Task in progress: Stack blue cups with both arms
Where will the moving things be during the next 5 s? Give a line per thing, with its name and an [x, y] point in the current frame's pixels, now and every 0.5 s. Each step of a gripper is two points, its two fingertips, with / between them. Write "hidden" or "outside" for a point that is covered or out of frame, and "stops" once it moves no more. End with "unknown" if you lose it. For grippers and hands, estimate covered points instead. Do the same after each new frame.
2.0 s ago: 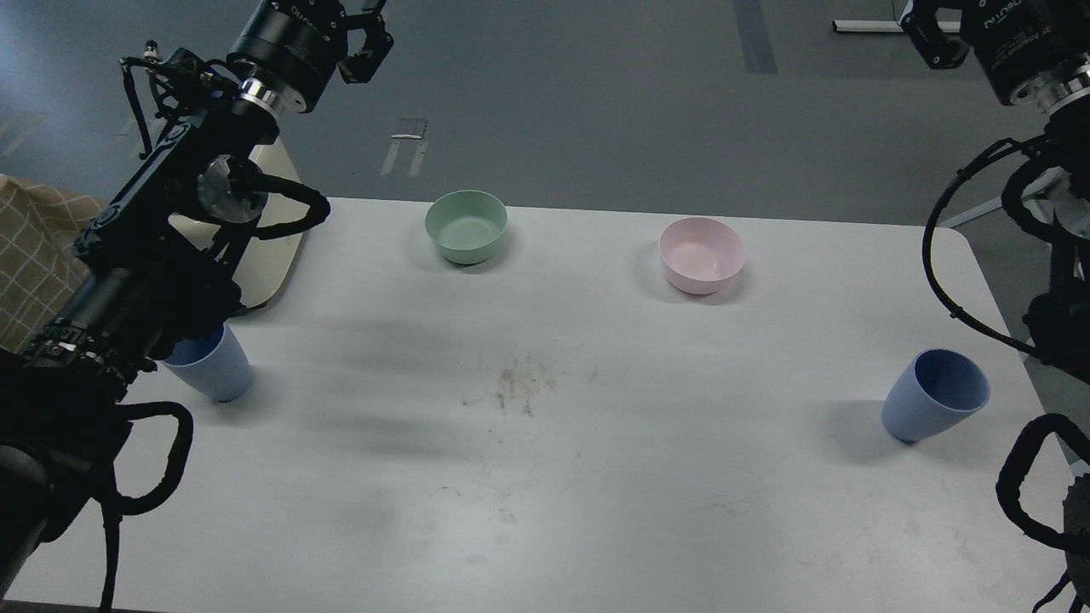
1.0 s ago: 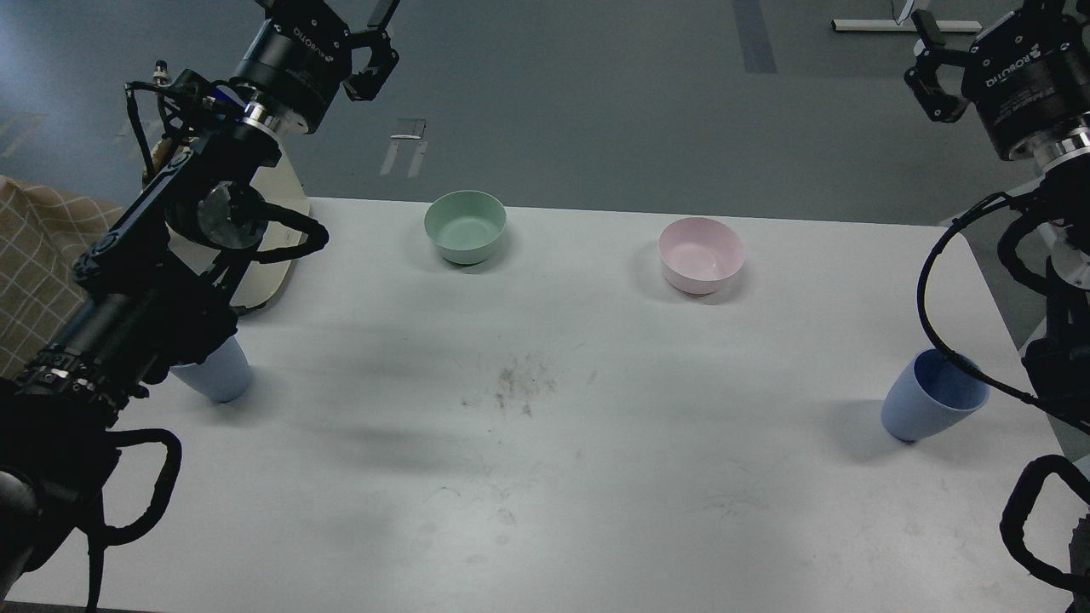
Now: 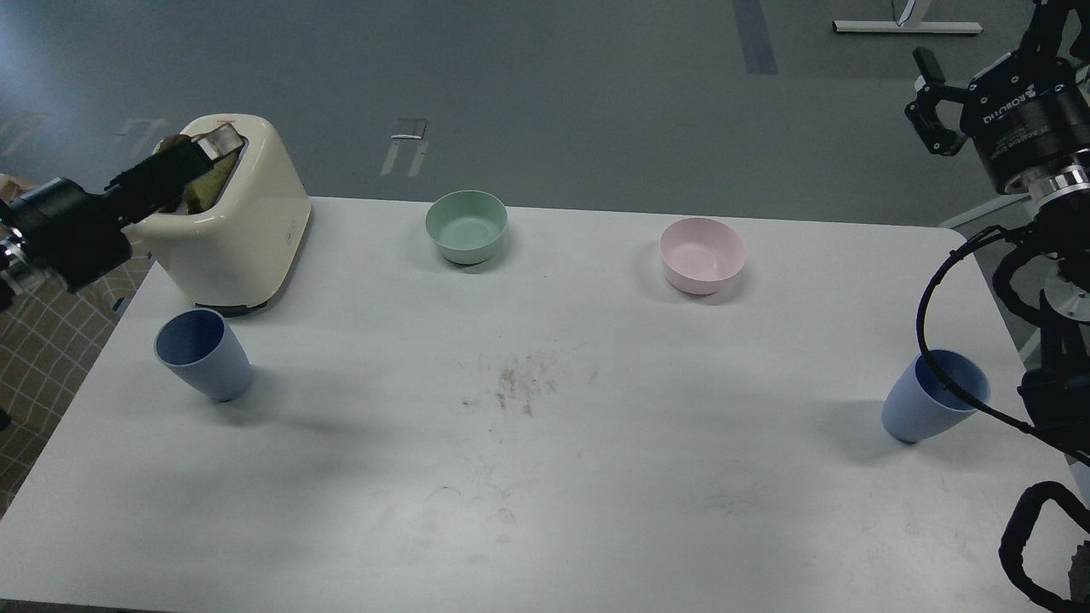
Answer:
blue cup: [206, 356] [206, 356] [206, 356] [206, 356] [243, 324] [315, 263] [454, 260] [554, 331] stops
robot's left gripper: [236, 132]/[209, 156] [208, 283]/[159, 271] [170, 327]/[130, 318] [182, 327]/[158, 323] [168, 324]/[168, 324] [219, 217]/[219, 217] [474, 214]/[474, 214] [555, 293]/[555, 293] [553, 294]/[553, 294] [572, 322]/[544, 277] [587, 231]/[544, 197]
robot's right gripper: outside/[927, 40] outside/[936, 44] outside/[945, 43] outside/[945, 43] outside/[944, 48] [1076, 5]/[970, 70] outside/[1053, 98] outside/[1063, 108] outside/[1060, 108] outside/[1060, 109] outside

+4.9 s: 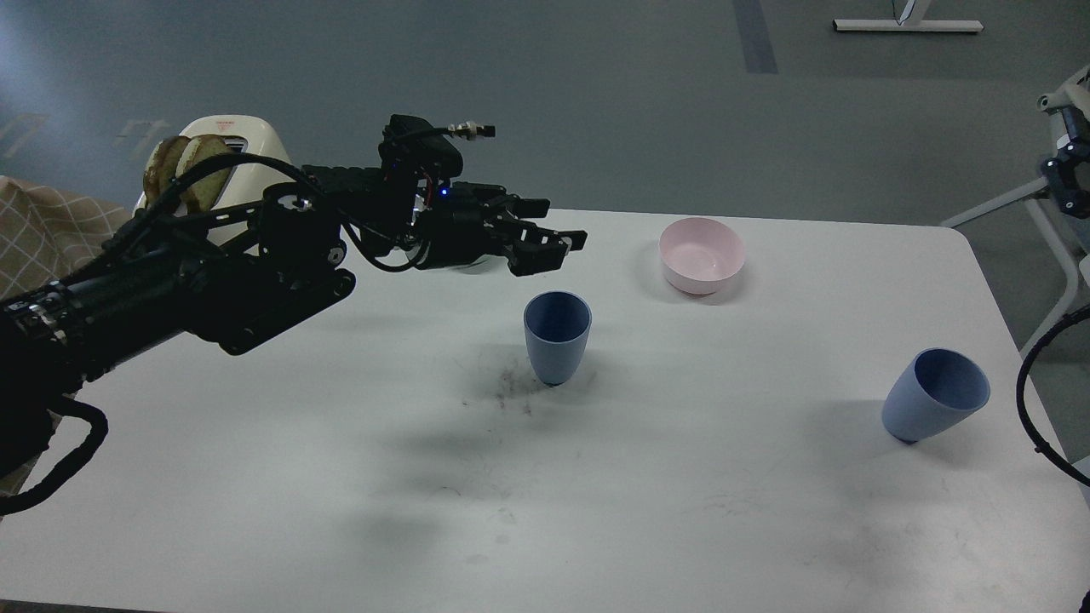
blue cup: [933, 395] [933, 395] [933, 395] [933, 395] [933, 395] [932, 395] [932, 378] [935, 288] [683, 113] [545, 224] [542, 264]
robot's left gripper: [584, 249]/[543, 212] outside outside outside outside/[348, 19] outside/[362, 21] outside/[366, 24] outside/[367, 22] outside/[377, 23] outside/[365, 18] outside/[370, 17]
robot's right gripper: outside/[1080, 100] outside outside [1031, 54]/[1088, 81] [957, 260]/[1034, 254] [947, 349]/[1006, 348] [964, 364]/[967, 364] [972, 314]/[972, 314] [765, 30]/[765, 30] [531, 221]/[531, 221] [579, 242]/[579, 242]

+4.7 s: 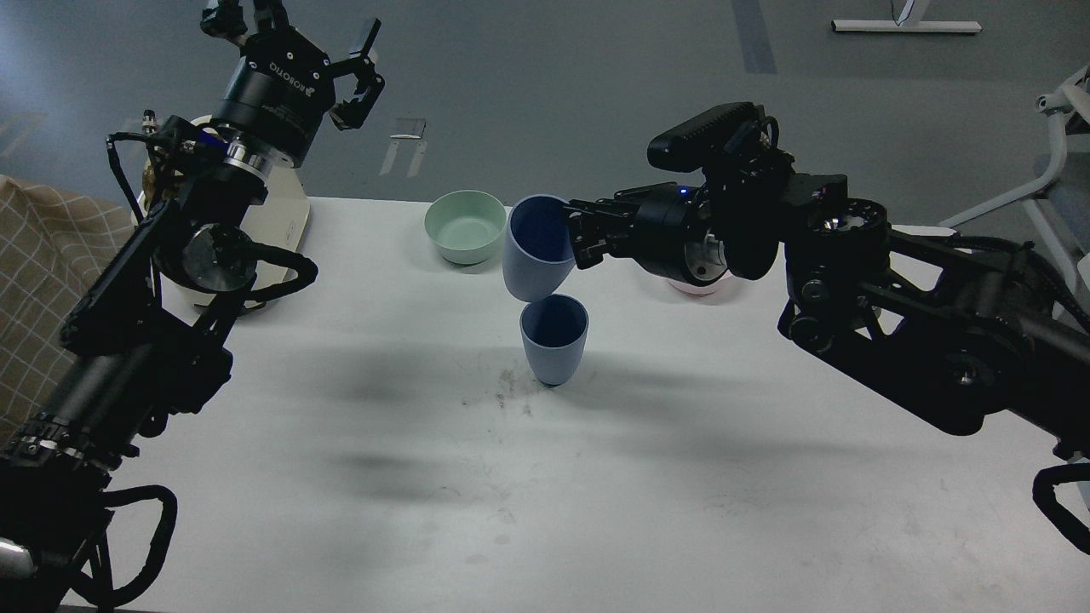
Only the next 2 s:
blue cup: [540, 247] [544, 276] [549, 305] [558, 314] [557, 315]
robot's right gripper: [566, 214]/[566, 214] [582, 249]/[582, 249] [575, 271]/[595, 261] [555, 156]/[626, 142] outside

